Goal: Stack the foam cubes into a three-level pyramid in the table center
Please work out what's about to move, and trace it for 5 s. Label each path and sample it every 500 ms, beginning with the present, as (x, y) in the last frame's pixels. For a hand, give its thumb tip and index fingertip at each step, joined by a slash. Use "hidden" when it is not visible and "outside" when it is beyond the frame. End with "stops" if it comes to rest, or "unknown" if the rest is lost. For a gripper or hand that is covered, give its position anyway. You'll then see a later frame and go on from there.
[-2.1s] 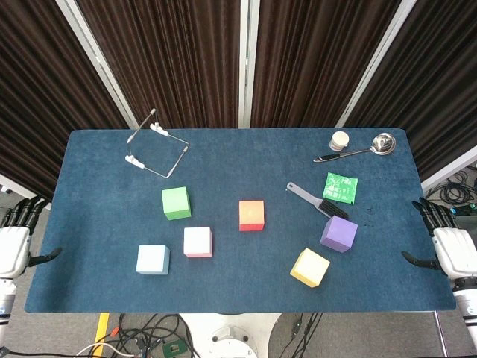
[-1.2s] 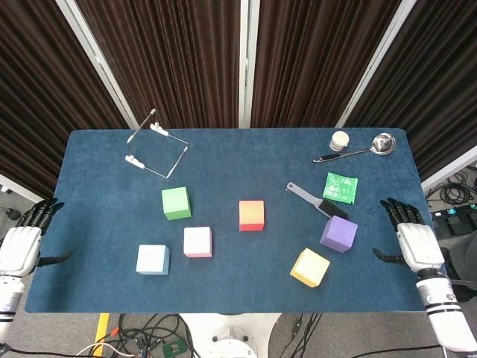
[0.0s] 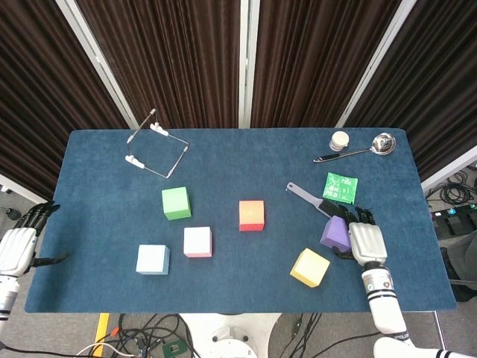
purple foam cube: (338, 234) (338, 231) (323, 220) (303, 213) (290, 214) (277, 215) stops
left robot hand: (69, 254)/(60, 205) (71, 254)/(63, 206) (75, 251)/(67, 202) (78, 248)/(69, 198) (77, 248)/(68, 200) (75, 250)/(67, 201) (75, 253)/(68, 204) stops
right robot hand: (333, 248)/(338, 205) (335, 241)/(341, 200) (322, 231)/(319, 188) (304, 222)/(289, 184) (291, 224)/(276, 186) (277, 225)/(263, 187) (277, 224)/(263, 186) stops

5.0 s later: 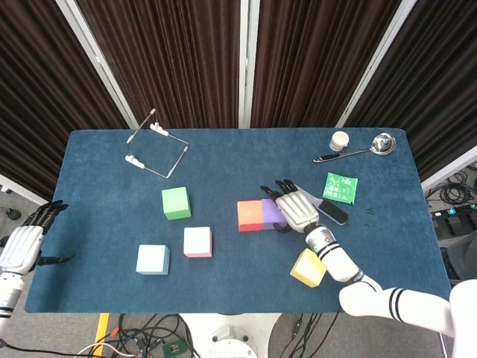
pink foam cube: (198, 242) (198, 242) (198, 242) (198, 242) (198, 242) (198, 242) (198, 242) (198, 242) (198, 242) (207, 228) (219, 221)
left robot hand: (75, 254)/(69, 205) (74, 254)/(68, 205) (75, 255)/(68, 205) (83, 258)/(78, 207) (131, 273)/(142, 223) (172, 267)/(180, 217) (198, 263)/(204, 215) (201, 260)/(206, 212) (203, 256)/(207, 212) (210, 243)/(215, 198) (223, 234)/(231, 191)
right robot hand: (274, 224)/(260, 186) (273, 224)/(260, 186) (276, 225)/(262, 185) (282, 222)/(271, 177) (317, 201)/(317, 150) (329, 198)/(334, 147) (337, 199)/(343, 148) (339, 200)/(346, 148) (338, 201)/(344, 151) (343, 201)/(350, 151) (344, 200)/(352, 150)

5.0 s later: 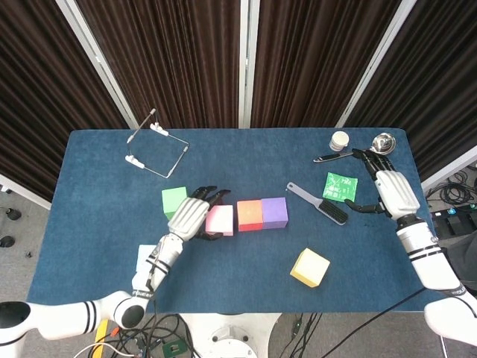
pink foam cube: (219, 221) (223, 218) (225, 216) stops
left robot hand: (223, 234)/(231, 191) (227, 229)/(231, 187) (230, 226)/(232, 185) (230, 227)/(232, 186) (230, 226)/(232, 186) (232, 227)/(233, 186) (234, 227)/(235, 188) (234, 227)/(236, 189) (233, 230)/(236, 191) (211, 225)/(211, 185) (159, 220)/(153, 179)
right robot hand: (344, 200)/(352, 150) (345, 199)/(352, 149) (347, 198)/(354, 148) (349, 199)/(356, 149) (348, 201)/(355, 151) (347, 201)/(354, 152) (347, 202)/(354, 152) (347, 202)/(353, 153) (348, 202)/(354, 153) (344, 204)/(349, 155) (328, 209)/(328, 163)

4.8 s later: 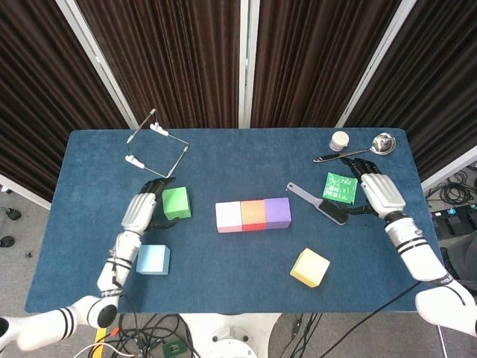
left robot hand: (179, 218)/(175, 177) (130, 222)/(120, 181) (121, 230)/(112, 187) (119, 231)/(109, 189) (120, 232)/(109, 190) (125, 232)/(115, 188) (141, 222)/(135, 177) (159, 215)/(158, 172) (171, 214)/(172, 174) (176, 215)/(177, 176) (183, 213)/(182, 173)
right robot hand: (338, 207)/(340, 158) (315, 211)/(311, 169) (300, 209)/(294, 172) (291, 210)/(284, 174) (290, 211)/(281, 175) (299, 207)/(293, 169) (320, 200)/(318, 156) (338, 196)/(338, 148) (342, 197)/(342, 149) (342, 197)/(342, 151) (345, 193)/(346, 147)

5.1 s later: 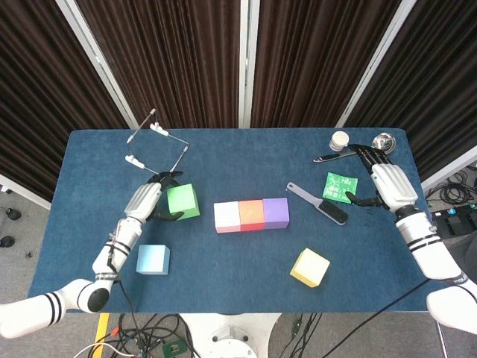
green foam cube: (183, 202) (200, 198) (226, 204) (234, 206) stops
left robot hand: (184, 213)/(183, 172) (203, 210)/(200, 166) (229, 216)/(227, 173) (236, 218)/(236, 176) (236, 222)/(238, 180) (236, 222)/(238, 181) (236, 222)/(239, 180) stops
right robot hand: (346, 192)/(347, 146) (351, 186)/(356, 139) (363, 188)/(371, 141) (368, 190)/(376, 144) (368, 191)/(376, 146) stops

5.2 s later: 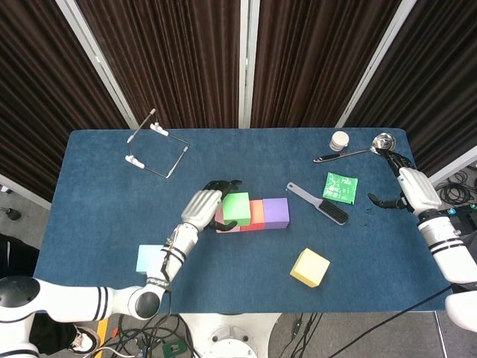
yellow foam cube: (310, 268) (310, 268) (310, 268) (310, 268) (310, 268) (310, 268) (311, 262) (313, 240) (295, 212) (273, 207) (274, 201)
left robot hand: (237, 222)/(242, 182) (227, 220)/(232, 178) (178, 213)/(174, 168) (112, 204)/(92, 161) (95, 213)/(73, 172) (93, 215)/(70, 174) (93, 217)/(71, 175) (91, 217)/(70, 175) (82, 220)/(61, 178) (78, 225)/(58, 183) (78, 226)/(58, 183)
right robot hand: (368, 194)/(376, 149) (367, 195)/(373, 150) (360, 213)/(357, 168) (354, 256)/(331, 214) (335, 267)/(301, 238) (325, 273)/(290, 250) (322, 271)/(290, 243) (325, 252)/(299, 214) (303, 225)/(282, 185) (279, 218)/(262, 179) (278, 213)/(265, 172)

